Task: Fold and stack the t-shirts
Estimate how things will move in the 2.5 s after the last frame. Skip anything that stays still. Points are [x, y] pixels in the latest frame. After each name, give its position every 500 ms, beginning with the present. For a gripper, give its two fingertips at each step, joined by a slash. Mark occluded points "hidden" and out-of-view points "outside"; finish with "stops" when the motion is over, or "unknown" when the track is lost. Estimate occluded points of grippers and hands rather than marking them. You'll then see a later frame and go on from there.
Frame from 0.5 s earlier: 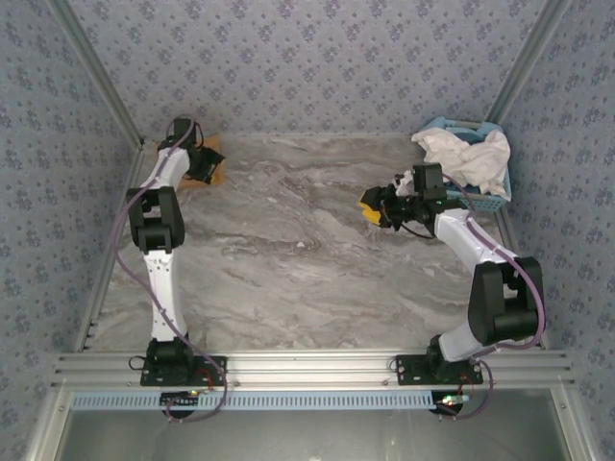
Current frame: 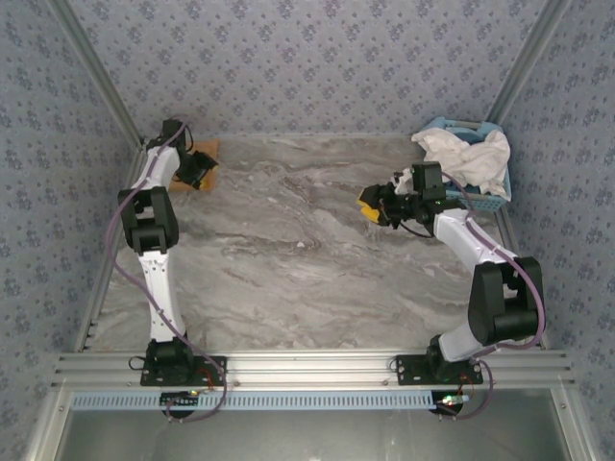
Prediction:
robot's left gripper: [205, 182]/[214, 170] [185, 169]/[207, 144] [149, 233]/[184, 218] [160, 241]/[191, 231] [168, 235]/[200, 228] [167, 225]/[199, 219]
robot's right gripper: [356, 200]/[362, 210] [369, 173]/[387, 193] [413, 187]/[444, 204] [415, 231]/[448, 237] [418, 234]/[450, 240] [414, 214]/[447, 218]

